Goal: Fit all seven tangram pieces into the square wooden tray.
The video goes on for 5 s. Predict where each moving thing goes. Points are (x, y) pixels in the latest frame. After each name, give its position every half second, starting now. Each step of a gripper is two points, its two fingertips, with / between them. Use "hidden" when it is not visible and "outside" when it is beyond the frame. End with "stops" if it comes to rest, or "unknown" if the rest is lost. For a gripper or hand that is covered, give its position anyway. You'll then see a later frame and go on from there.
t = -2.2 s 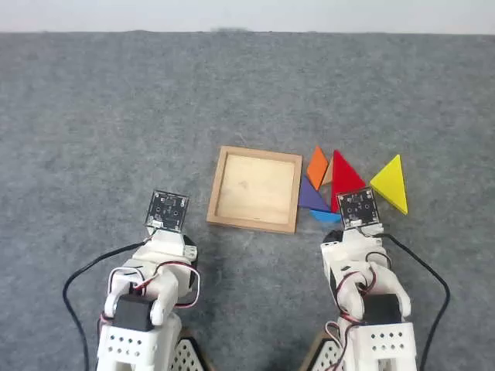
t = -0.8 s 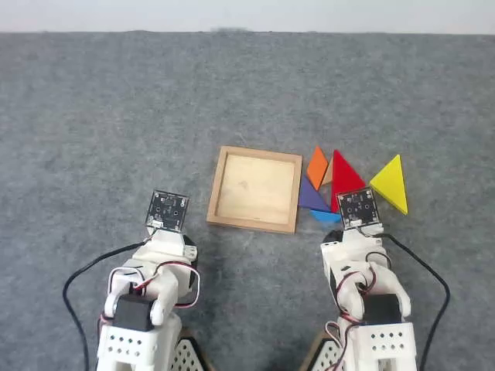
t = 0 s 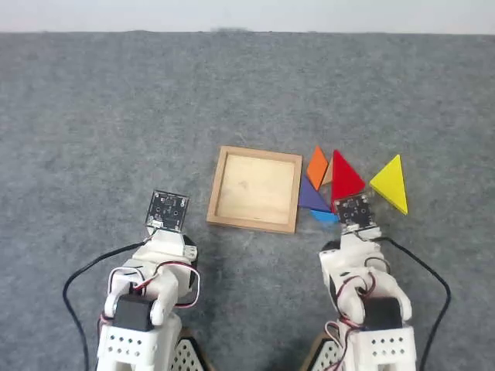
red triangle: (345, 182) (345, 182) (345, 182) (345, 182) (345, 182) (345, 180) (345, 175) (344, 172) (343, 171) (343, 170) (319, 170)
right gripper: (346, 241)/(352, 240) (370, 230)/(377, 229) (360, 197)/(369, 195) (333, 170)/(350, 166) (330, 176)/(354, 172) (331, 175)/(358, 172) (332, 173)/(357, 170) (334, 169)/(358, 167) (334, 166)/(358, 164) (334, 162)/(358, 160) (310, 162)/(333, 157)

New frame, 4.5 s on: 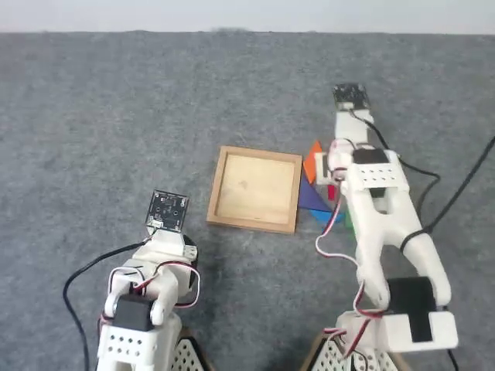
red triangle: (343, 170) (319, 170) (295, 170) (271, 169) (271, 171) (274, 176) (279, 182) (280, 184) (280, 186) (280, 194) (280, 194)
right gripper: (334, 162)/(358, 160) (310, 162)/(333, 157) (286, 161)/(308, 154) (262, 161)/(282, 151) (261, 161)/(281, 152) (266, 165)/(286, 156) (273, 169)/(293, 161) (273, 170)/(294, 162) (271, 172)/(293, 164) (306, 158)/(329, 153) (375, 169)/(399, 170)

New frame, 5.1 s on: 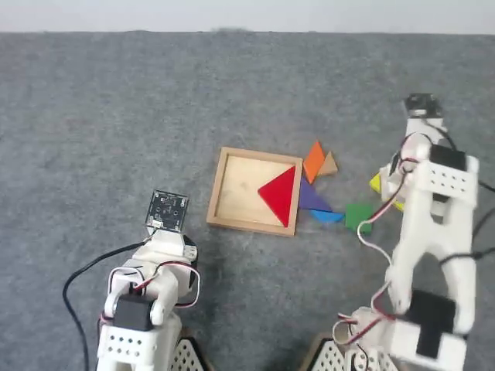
yellow triangle: (392, 184) (392, 184) (392, 184) (390, 183) (387, 181) (359, 170) (288, 164) hidden hidden hidden (247, 173)
right gripper: (391, 173)/(415, 175) (379, 176)/(408, 174) (370, 177)/(402, 173) (373, 176)/(400, 173) (373, 173)/(397, 170) (344, 164)/(367, 160) (266, 167)/(283, 154) (256, 173)/(268, 157) (246, 180)/(253, 160) (250, 164)/(260, 145) (259, 143)/(274, 128)

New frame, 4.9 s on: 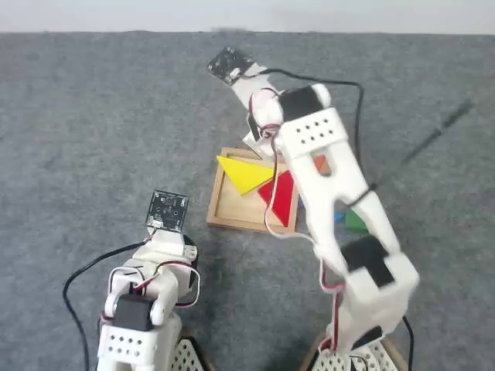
yellow triangle: (247, 173) (247, 172) (247, 172) (253, 170) (259, 168) stops
purple triangle: (311, 197) hidden hidden hidden hidden hidden hidden (311, 197) (311, 197) (318, 198) (325, 199)
right gripper: (260, 139)/(276, 124) (254, 159)/(267, 147) (247, 179)/(258, 170) (258, 173)/(267, 165) (268, 167)/(277, 160) (284, 167)/(295, 162) (301, 169)/(314, 164) (318, 171)/(334, 167) (307, 175)/(324, 173) (306, 182)/(322, 179) (321, 182)/(337, 180)

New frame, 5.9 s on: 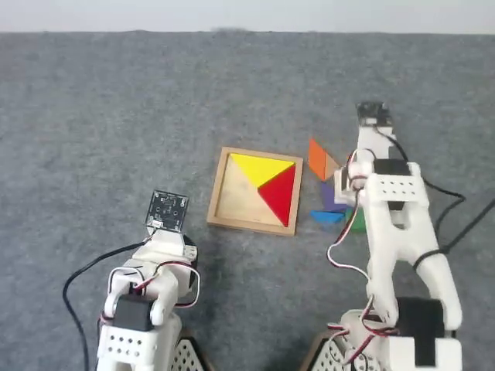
orange parallelogram: (317, 159) (317, 159) hidden (330, 159) (329, 160) (327, 160) (326, 161) (326, 161) (324, 161) (311, 159) (272, 174)
small tan triangle: (331, 166) hidden hidden hidden hidden hidden hidden hidden hidden hidden (341, 173)
right gripper: (353, 175)/(370, 175) (313, 159)/(334, 153) (300, 158)/(323, 151) (317, 158)/(339, 153) (318, 156)/(342, 151) (315, 154)/(339, 148) (312, 152)/(337, 145) (310, 155)/(336, 149) (315, 153)/(335, 150) (303, 150)/(321, 146) (265, 169)/(281, 162)

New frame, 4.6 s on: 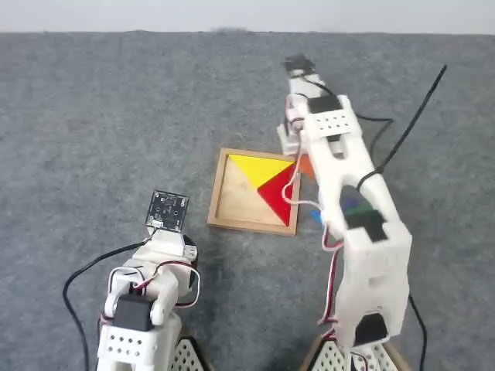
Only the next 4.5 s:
yellow triangle: (260, 168) (260, 168) (260, 168) (265, 166) (271, 164) stops
orange parallelogram: (308, 158) (264, 181) (246, 192) stops
square wooden tray: (255, 191) (255, 191) (255, 191) (260, 189) (265, 186) stops
right gripper: (300, 149)/(318, 145) (258, 177)/(273, 169) (241, 191)/(255, 181) (246, 187)/(262, 176) (258, 187)/(274, 175) (263, 200)/(278, 189) (269, 195)/(284, 185) (275, 186)/(289, 177) (265, 192)/(279, 182) (260, 192)/(274, 182)

